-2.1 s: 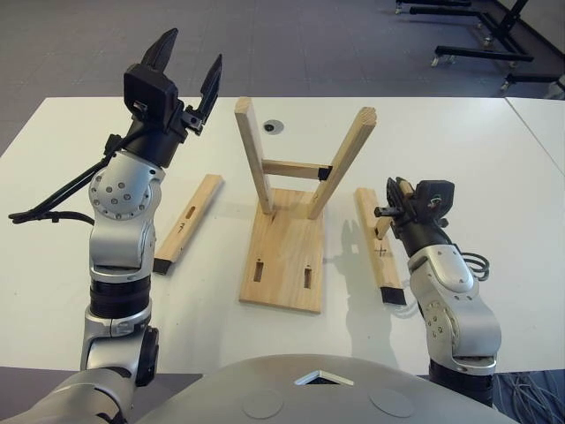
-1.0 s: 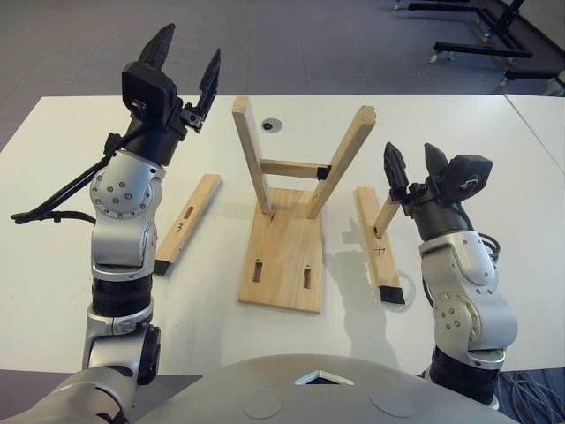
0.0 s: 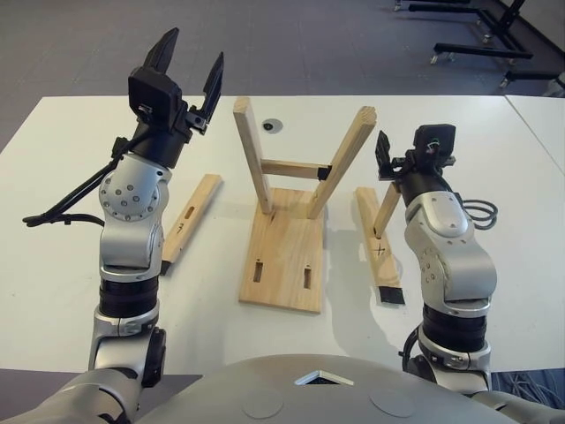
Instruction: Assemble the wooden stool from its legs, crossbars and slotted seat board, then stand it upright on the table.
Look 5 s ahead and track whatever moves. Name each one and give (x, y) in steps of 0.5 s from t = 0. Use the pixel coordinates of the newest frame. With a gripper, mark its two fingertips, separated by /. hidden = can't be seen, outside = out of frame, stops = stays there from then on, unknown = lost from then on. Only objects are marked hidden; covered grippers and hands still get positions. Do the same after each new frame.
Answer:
wooden leg marked 4: (379, 243) (379, 243) (379, 243) (378, 243) (377, 243) (377, 244) (364, 189) (347, 120) (315, 103) (271, 120) (260, 132)
wooden crossbar: (388, 208) (388, 208) (388, 208) (387, 208) (393, 208) (390, 210) (421, 151) (461, 78) (458, 71) (428, 107) (414, 120)
left gripper: (177, 27)/(222, 51) (170, 29)/(216, 53) (163, 31)/(210, 54) (159, 36)/(207, 58) (164, 43)/(210, 64) (164, 43)/(210, 65) (208, 60)/(240, 86) (264, 82)/(277, 113) (290, 89)/(292, 121) (296, 85)/(294, 116) (296, 94)/(291, 120)
right gripper: (380, 131)/(420, 131) (385, 164)/(423, 162) (389, 197)/(426, 193) (381, 240)/(416, 234) (367, 257)/(400, 251) (371, 260)/(398, 254) (365, 232)/(390, 214) (355, 196)/(381, 163) (335, 197)/(359, 158) (307, 221)/(329, 184) (300, 229)/(320, 193)

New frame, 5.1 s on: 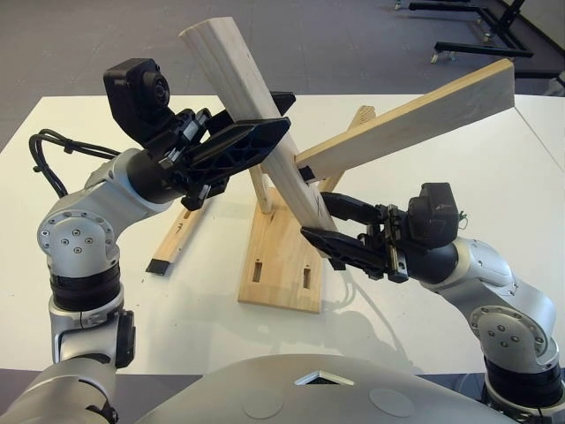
slotted wooden seat board: (283, 249) (283, 249) (283, 249) (283, 249) (283, 249) (283, 249) (283, 249) (283, 252) (283, 262) (288, 263) (293, 263)
wooden leg marked 4: (260, 134) (256, 137) (253, 140) (232, 175) (243, 223) (225, 237) (231, 242) (235, 250) (231, 262) (234, 270) (238, 279)
wooden crossbar: (411, 121) (401, 120) (396, 125) (319, 176) (309, 223) (294, 248) (303, 253) (305, 265) (302, 278) (306, 282) (311, 286)
wooden leg: (252, 155) (252, 155) (252, 155) (252, 155) (252, 155) (252, 155) (252, 155) (251, 157) (247, 166) (251, 168) (255, 169)
wooden leg marked 2: (343, 161) (343, 161) (343, 161) (343, 161) (343, 161) (343, 161) (343, 161) (342, 163) (340, 171) (344, 171) (348, 171)
wooden crossbar: (296, 170) (296, 170) (296, 170) (296, 170) (296, 170) (296, 170) (296, 170) (295, 172) (292, 181) (295, 182) (299, 183)
left gripper: (296, 96)/(290, 121) (290, 99)/(285, 125) (287, 102)/(282, 125) (253, 150)/(260, 181) (261, 204)/(269, 238) (248, 221)/(249, 257) (257, 225)/(257, 263) (260, 236)/(258, 273) (257, 249)/(253, 285) (255, 257)/(252, 295) (253, 265)/(250, 304)
right gripper: (300, 230)/(320, 193) (297, 228)/(313, 187) (344, 263)/(351, 201) (365, 278)/(370, 221) (382, 287)/(371, 228) (363, 296)/(356, 236) (363, 290)/(357, 232) (363, 282)/(359, 226) (365, 275)/(360, 221) (360, 273)/(357, 220) (356, 272)/(354, 219)

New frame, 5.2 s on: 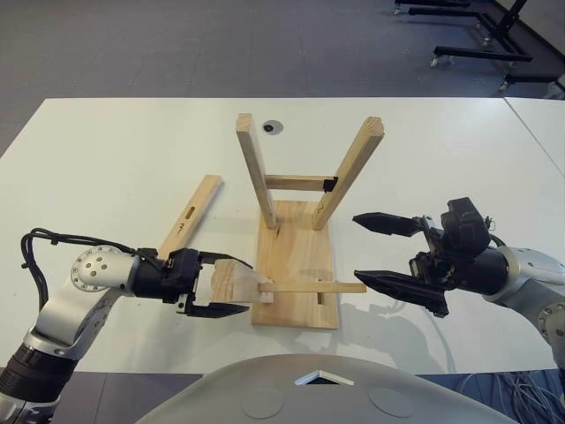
wooden leg marked 3: (185, 223) (185, 223) (185, 223) (185, 223) (179, 211) (190, 124) (321, 86) (396, 107) (390, 119) (392, 124) (418, 151)
left gripper: (252, 268)/(250, 308) (195, 218)/(212, 269) (165, 232)/(194, 246) (170, 231)/(194, 245) (164, 218)/(186, 225) (170, 149)/(195, 161) (233, 142)/(247, 176) (277, 168)/(284, 212) (281, 173)/(289, 214) (284, 173)/(287, 217) (255, 158)/(248, 210)
right gripper: (354, 272)/(352, 218) (357, 271)/(362, 221) (347, 253)/(364, 211) (341, 253)/(360, 212) (341, 246)/(360, 206) (417, 181)/(410, 145) (405, 135)/(386, 77) (359, 112)/(339, 51) (351, 99)/(335, 59) (351, 102)/(339, 69) (384, 137)/(377, 104)

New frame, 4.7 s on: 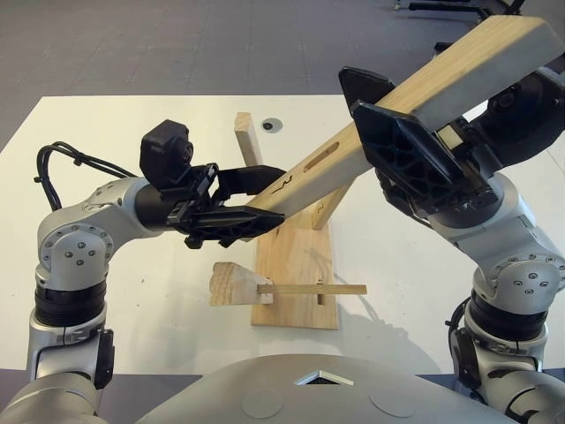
slotted wooden seat board: (295, 263) (295, 263) (295, 263) (295, 263) (291, 262) (282, 257) (281, 257) stops
wooden leg marked 4: (238, 284) (238, 284) (238, 282) (238, 282) (233, 266) (216, 242) (211, 242) (209, 240) (209, 240) stops
wooden crossbar: (313, 289) (313, 289) (311, 287) (311, 286) (304, 278) (282, 267) (273, 268) (271, 267) stops
wooden leg marked 3: (394, 125) (435, 168) (435, 224) (445, 213) (443, 204) (434, 210) (378, 257) (362, 268) (354, 271) (352, 274) (344, 280)
wooden leg: (256, 170) (256, 170) (256, 170) (256, 170) (258, 165) (266, 156) stops
left gripper: (287, 172)/(285, 218) (233, 149)/(223, 205) (217, 179)/(205, 246) (246, 217)/(258, 293) (242, 217)/(263, 278) (226, 185)/(249, 237) (228, 179)/(240, 229) stops
right gripper: (353, 104)/(341, 70) (405, 159)/(401, 127) (402, 220)/(403, 188) (414, 211)/(413, 179) (412, 202)/(411, 170) (405, 206)/(405, 174) (341, 258)/(349, 224) (326, 273)/(333, 238) (318, 279)/(324, 243) (315, 283)/(322, 247) (305, 290)/(313, 253)

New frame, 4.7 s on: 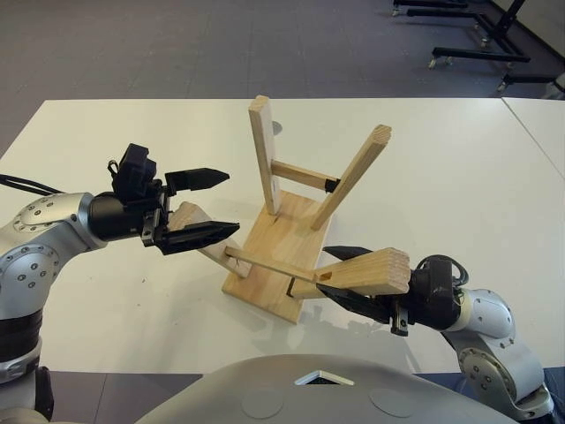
slotted wooden seat board: (278, 255) (278, 261) (277, 266) (278, 269) (288, 267) (291, 266) (286, 273) (283, 277) (282, 270) (287, 261) (292, 257)
wooden leg marked 4: (207, 238) (203, 238) (200, 240) (202, 247) (217, 239) (218, 239) (209, 254) (204, 266) (201, 256) (209, 234) (218, 229)
wooden crossbar: (271, 265) (266, 268) (263, 272) (267, 277) (277, 273) (278, 274) (274, 285) (270, 294) (267, 286) (267, 269) (274, 264)
wooden leg marked 3: (352, 275) (339, 284) (329, 292) (330, 299) (340, 293) (344, 294) (349, 302) (357, 309) (356, 305) (350, 297) (345, 296)
wooden leg: (265, 154) (266, 157) (267, 160) (265, 163) (283, 162) (289, 161) (277, 167) (269, 171) (272, 166) (287, 158) (292, 154)
wooden leg marked 2: (352, 176) (354, 183) (356, 188) (355, 190) (371, 193) (376, 194) (368, 196) (363, 196) (362, 193) (372, 192) (377, 188)
wooden crossbar: (305, 176) (306, 181) (307, 186) (305, 188) (321, 188) (326, 188) (318, 193) (311, 196) (312, 190) (324, 185) (329, 182)
left gripper: (230, 176)/(240, 225) (231, 178)/(240, 229) (233, 182)/(241, 235) (238, 192)/(247, 246) (250, 187)/(264, 241) (244, 188)/(263, 240) (230, 173)/(251, 222) (219, 165)/(238, 217) (220, 164)/(241, 210) (228, 165)/(249, 206) (234, 167)/(255, 210)
right gripper: (316, 284)/(322, 248) (298, 294)/(306, 256) (284, 303)/(294, 263) (286, 308)/(296, 269) (295, 292)/(312, 260) (298, 292)/(315, 260) (304, 304)/(317, 269) (313, 313)/(324, 276) (312, 303)/(327, 270) (306, 288)/(326, 260) (300, 289)/(317, 258)

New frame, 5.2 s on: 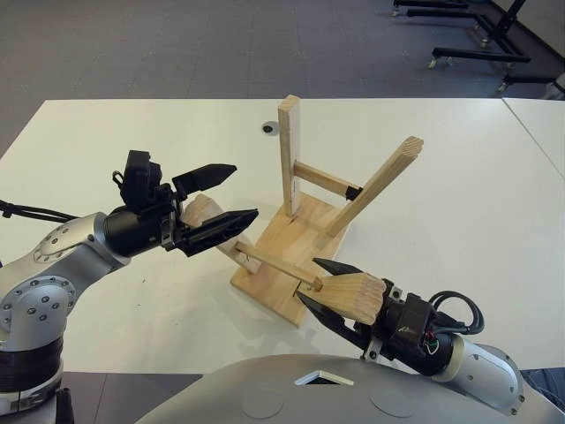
slotted wooden seat board: (292, 257) (288, 261) (284, 265) (282, 267) (282, 268) (282, 268) (280, 266) (281, 265) (283, 264) stops
wooden leg marked 4: (221, 232) (220, 239) (219, 246) (220, 252) (221, 253) (221, 254) (219, 253) (220, 252) stops
wooden crossbar: (279, 265) (280, 269) (281, 274) (283, 278) (285, 278) (285, 278) (282, 275) (284, 275) (286, 274) stops
wooden leg marked 3: (343, 297) (351, 294) (360, 292) (364, 292) (360, 293) (357, 293) (351, 288) (350, 298) (356, 313) (362, 314) (364, 305)
wooden leg: (290, 154) (281, 157) (273, 161) (267, 164) (266, 165) (264, 165) (261, 164) (262, 163) stops
wooden leg marked 2: (376, 185) (370, 185) (363, 186) (359, 186) (358, 186) (356, 185) (353, 183) (354, 182) stops
wooden crossbar: (328, 180) (321, 183) (314, 185) (309, 186) (308, 186) (307, 186) (304, 185) (305, 185) stops
left gripper: (237, 167)/(258, 210) (240, 170)/(261, 216) (243, 172)/(265, 222) (247, 176)/(268, 228) (249, 177)/(269, 230) (250, 178)/(269, 232) (248, 176)/(267, 231) (249, 175)/(268, 231) (251, 175)/(270, 231) stops
right gripper: (297, 292)/(313, 259) (309, 294)/(321, 260) (321, 296)/(330, 261) (326, 300)/(333, 264) (320, 302)/(326, 264) (317, 304)/(323, 266) (310, 300)/(316, 262) (302, 310)/(308, 268) (295, 328)/(303, 264) (302, 318)/(316, 245) (309, 304)/(325, 229)

